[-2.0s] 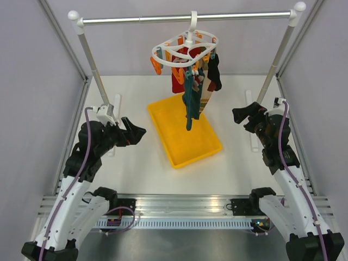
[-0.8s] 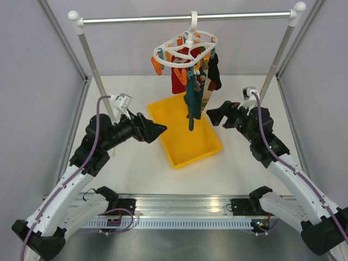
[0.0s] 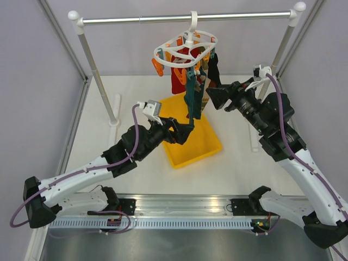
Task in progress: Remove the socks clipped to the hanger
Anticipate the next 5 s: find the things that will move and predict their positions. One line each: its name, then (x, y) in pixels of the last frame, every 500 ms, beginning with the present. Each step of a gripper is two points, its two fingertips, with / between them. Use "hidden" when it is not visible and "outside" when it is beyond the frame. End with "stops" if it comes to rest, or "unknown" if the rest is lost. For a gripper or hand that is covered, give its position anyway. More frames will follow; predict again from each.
teal sock: (191, 101) (191, 101) (191, 101) (192, 102) (193, 103) (194, 104) (195, 105) (195, 116) (192, 137) (188, 134) (185, 132)
robot's left gripper: (177, 119)/(193, 124) (180, 119)/(195, 122) (186, 122)/(196, 124) (191, 122)/(194, 123) (194, 122)/(194, 122) (196, 123)/(196, 123) (198, 123)/(198, 123) (196, 123)/(196, 123) (188, 121)/(188, 121) (178, 115)/(179, 115) (175, 118)/(189, 118)
robot's right gripper: (207, 88)/(220, 85) (192, 87)/(205, 82) (191, 76)/(207, 73) (185, 75)/(201, 71) (182, 74)/(199, 70) (181, 72)/(199, 68) (179, 70)/(196, 66) (186, 66)/(192, 65) stops

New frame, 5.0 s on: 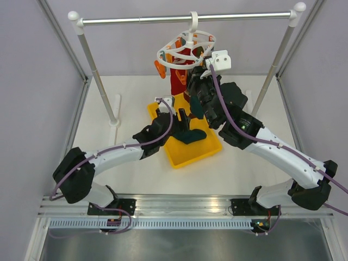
robot's left gripper: (175, 118)/(189, 118) (191, 115)/(209, 119) (196, 107)/(202, 108) (193, 106)/(193, 106) (192, 110)/(200, 112) (194, 106)/(211, 107) (199, 101)/(199, 101) (194, 103)/(194, 103) (196, 106)/(196, 106) (200, 107)/(200, 107) (204, 109)/(204, 109)
robot's right gripper: (188, 67)/(194, 66) (188, 67)/(195, 66) (189, 68)/(195, 67) (189, 70)/(204, 68) (196, 72)/(215, 69) (205, 75)/(224, 73) (212, 78)/(231, 75) (195, 78)/(211, 74) (191, 74)/(208, 70) (187, 69)/(204, 65) (186, 66)/(203, 63)

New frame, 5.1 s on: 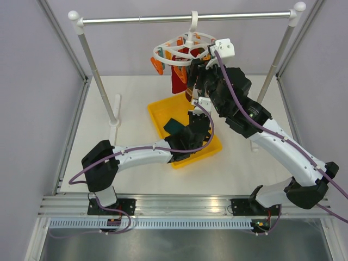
teal sock with motif: hidden (182, 114) hidden hidden (191, 123) stops
beige striped sock: (204, 91) (203, 90) (201, 90) (200, 91) (203, 91) (206, 93) (200, 95) (200, 100) (200, 100) (201, 101) (204, 102)
robot's left gripper: (204, 109)/(204, 109) (204, 110)/(204, 110) (192, 113)/(192, 113) (181, 112)/(190, 112) (188, 108)/(202, 110) (207, 102)/(207, 102) (197, 104)/(197, 104) (195, 113)/(195, 113) (195, 114)/(195, 114) (196, 117)/(196, 117) (200, 116)/(200, 116)
robot's right gripper: (187, 65)/(204, 62) (195, 61)/(198, 61) (195, 61)/(198, 61) (195, 61)/(198, 61) (195, 61)/(198, 61) (195, 62)/(198, 61) (190, 66)/(205, 64) (210, 75)/(227, 75) (199, 69)/(210, 69) (200, 82)/(215, 80) (198, 71)/(213, 70)

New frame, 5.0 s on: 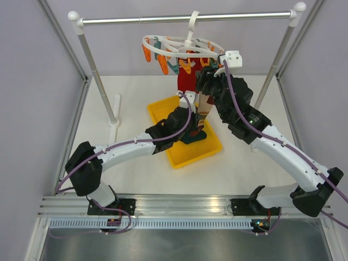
white round clip hanger: (184, 47) (183, 47) (186, 48) (189, 49) (188, 49) (189, 49) (190, 49) (190, 49) stops
beige striped sock: (204, 102) (204, 102) (204, 102) (202, 107) (189, 129) (180, 129) stops
robot's left gripper: (200, 116)/(200, 116) (202, 117)/(202, 117) (203, 116)/(203, 116) (203, 116)/(203, 116) (190, 119)/(190, 119) (180, 117)/(193, 118) (206, 104)/(220, 108) (209, 92)/(219, 93) (207, 99)/(207, 99) stops
robot's right gripper: (197, 71)/(212, 70) (199, 64)/(216, 64) (201, 60)/(216, 60) (207, 59)/(213, 60) (207, 60)/(213, 60) (207, 60)/(213, 60) (207, 60)/(213, 61) (208, 61)/(214, 61) (208, 62)/(213, 63) (210, 62)/(227, 64) (224, 66)/(237, 68)

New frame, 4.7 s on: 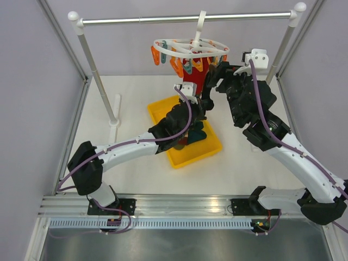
black sock: (208, 91) (211, 92) (212, 92) (212, 92) (212, 91) (211, 91) (201, 98) (187, 109) (173, 119) (166, 123) (164, 123)
robot's left gripper: (207, 100)/(207, 100) (209, 101)/(209, 101) (209, 101)/(209, 101) (210, 101)/(210, 101) (211, 102)/(211, 102) (211, 103)/(211, 103) (199, 107)/(199, 107) (176, 108)/(176, 108) (170, 120)/(170, 120) (165, 119)/(175, 117) (207, 103)/(219, 106)
robot's right gripper: (212, 64)/(231, 65) (223, 66)/(236, 67) (215, 67)/(227, 67) (216, 65)/(229, 66) (216, 62)/(226, 62) (218, 60)/(223, 60) stops

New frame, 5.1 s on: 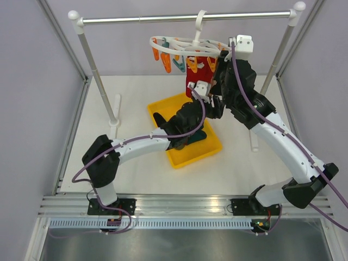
beige striped sock: (214, 83) hidden hidden (213, 83) (212, 83) (214, 83) (214, 83) (214, 84) (210, 83) (208, 81) (204, 80)
robot's left gripper: (212, 96)/(225, 100) (217, 90)/(230, 94) (220, 87)/(225, 88) (219, 92)/(219, 92) (204, 96)/(217, 101) (215, 92)/(227, 97) (220, 91)/(220, 91) (216, 100)/(216, 100) (215, 103)/(215, 103) (214, 101)/(219, 103) (213, 101)/(218, 103)
robot's right gripper: (220, 60)/(225, 60) (220, 61)/(225, 61) (219, 61)/(224, 61) (219, 61)/(224, 62) (218, 63)/(223, 63) (218, 63)/(223, 64) (218, 64)/(223, 64) (218, 64)/(226, 64) (223, 71)/(241, 72) (230, 76)/(248, 76) (221, 75)/(236, 73)

